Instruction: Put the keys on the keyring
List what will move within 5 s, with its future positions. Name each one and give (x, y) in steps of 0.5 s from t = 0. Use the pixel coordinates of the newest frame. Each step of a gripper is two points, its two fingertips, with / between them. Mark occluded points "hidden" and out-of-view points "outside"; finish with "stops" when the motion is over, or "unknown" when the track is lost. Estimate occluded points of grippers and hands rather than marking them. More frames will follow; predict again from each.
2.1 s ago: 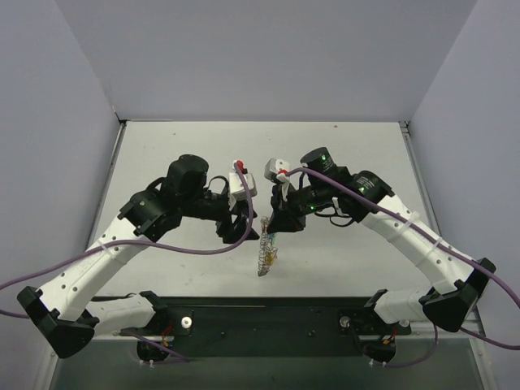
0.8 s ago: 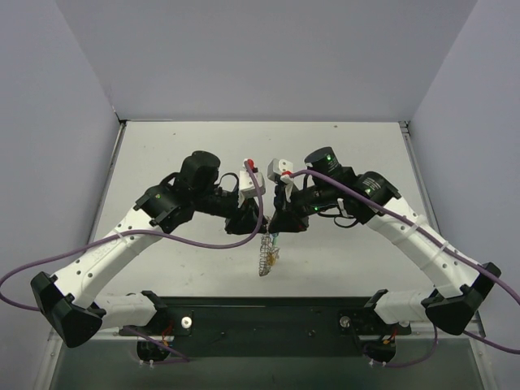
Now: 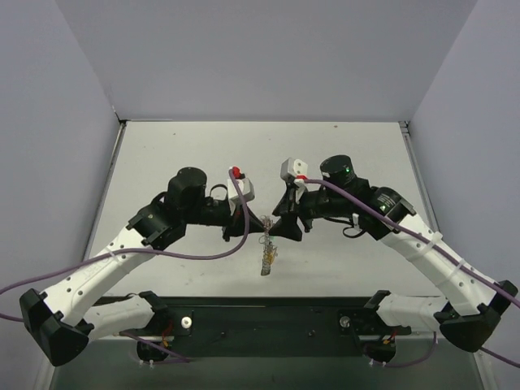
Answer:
robot's right gripper: (269, 231)/(273, 213) (271, 217)/(281, 193) (276, 222)/(282, 195) (276, 231)/(276, 201) (270, 229)/(269, 205) (269, 226)/(268, 209) (269, 222)/(269, 219) (278, 237)/(274, 212) (269, 234)/(267, 221) (267, 229)/(266, 226) (264, 229)/(264, 226)

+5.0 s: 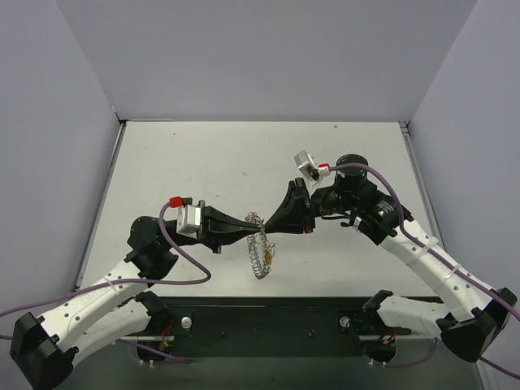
robot's left gripper: (260, 227)/(260, 227) (263, 228)/(263, 228) (264, 226)/(264, 226) (259, 227)/(259, 227) (260, 228)/(260, 228) (260, 228)/(260, 228) (261, 226)/(261, 226) (251, 202)/(254, 219) (259, 198)/(264, 228) (261, 222)/(263, 237) (263, 231)/(263, 232)
robot's right gripper: (265, 229)/(264, 226) (263, 231)/(262, 229) (263, 229)/(262, 225) (279, 228)/(281, 203) (274, 228)/(272, 205) (265, 232)/(262, 217) (263, 227)/(262, 224) (266, 227)/(265, 224) (266, 223)/(266, 220) (263, 232)/(263, 230) (264, 233)/(264, 230)

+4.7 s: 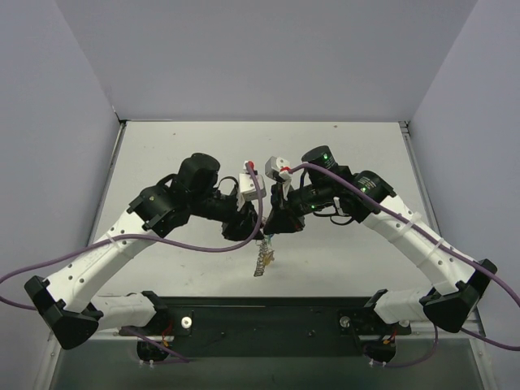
metal keyring disc with tagged keys: (263, 246) (263, 249) (262, 250) (265, 249) (263, 244) (263, 243) (263, 237) stops
robot's left gripper: (263, 227)/(264, 237) (265, 233)/(265, 233) (267, 236)/(267, 236) (267, 235)/(267, 235) (263, 228)/(263, 228) (262, 225)/(262, 225) (262, 220)/(262, 220) stops
robot's right gripper: (263, 232)/(264, 229) (265, 235)/(265, 232) (266, 236)/(267, 233) (265, 235)/(266, 225) (272, 229)/(284, 199) (272, 230)/(278, 201) (269, 228)/(276, 203) (267, 222)/(272, 206) (267, 220)/(268, 215) (266, 221)/(267, 218) (265, 224)/(266, 221)

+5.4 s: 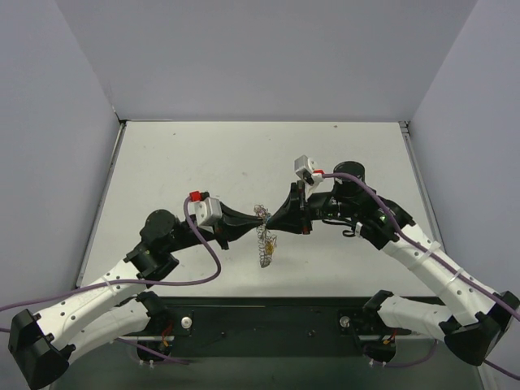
metal keyring disc with tagged keys: (264, 236) (264, 247) (262, 253) (263, 250) (265, 249) (269, 254) (265, 245) (266, 247) (265, 253) (267, 251) (270, 249)
robot's left gripper: (264, 221)/(264, 221) (265, 230)/(265, 230) (262, 236)/(262, 236) (262, 233)/(262, 233) (263, 232)/(263, 232) (264, 231)/(264, 231) (265, 230)/(265, 230) (264, 231)/(264, 231) (244, 205)/(250, 232) (257, 197)/(263, 227) (262, 222)/(264, 233)
robot's right gripper: (266, 224)/(266, 222) (270, 232)/(274, 209) (275, 223)/(279, 198) (270, 234)/(270, 209) (267, 238)/(266, 217) (264, 233)/(264, 221) (262, 232)/(262, 224) (262, 230)/(262, 225) (266, 232)/(266, 228) stops

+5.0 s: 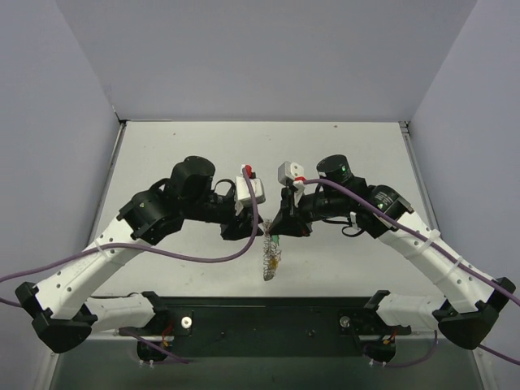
metal keyring disc with tagged keys: (270, 249) (268, 248) (262, 248) (265, 247) (267, 246) (264, 242) (261, 241) (261, 237) (260, 228) (267, 231) (250, 243)
robot's left gripper: (262, 222)/(264, 233) (266, 228)/(266, 238) (270, 231)/(270, 236) (272, 234)/(272, 234) (268, 230)/(268, 230) (264, 227)/(264, 227) (263, 220)/(263, 220) (266, 217)/(266, 217) (267, 216)/(267, 216) (265, 216)/(265, 216) (252, 225)/(252, 225)
robot's right gripper: (268, 232)/(269, 229) (268, 231)/(269, 228) (269, 231)/(269, 228) (270, 234)/(272, 221) (276, 234)/(282, 207) (279, 229)/(287, 204) (274, 234)/(278, 209) (268, 228)/(270, 211) (267, 225)/(268, 215) (277, 230)/(283, 200) (282, 223)/(295, 194)

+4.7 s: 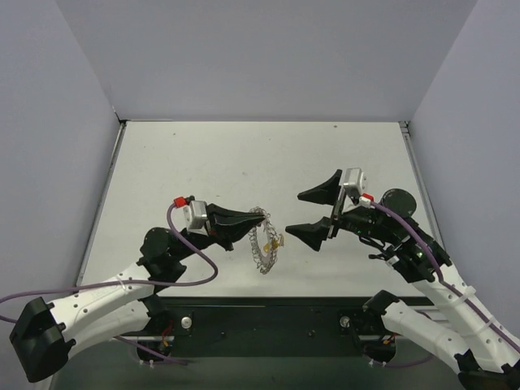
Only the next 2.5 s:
metal keyring disc with tagged keys: (262, 241) (239, 245) (240, 257) stops
robot's left gripper: (263, 215)/(263, 215) (237, 226)/(237, 226) (248, 234)/(248, 234) (256, 205)/(273, 218) (228, 202)/(252, 206) (188, 212)/(215, 210)
robot's right gripper: (285, 226)/(297, 195) (280, 224)/(293, 197) (278, 225)/(292, 199) (282, 226)/(298, 198) (291, 207)/(317, 191) (327, 200)/(360, 204)

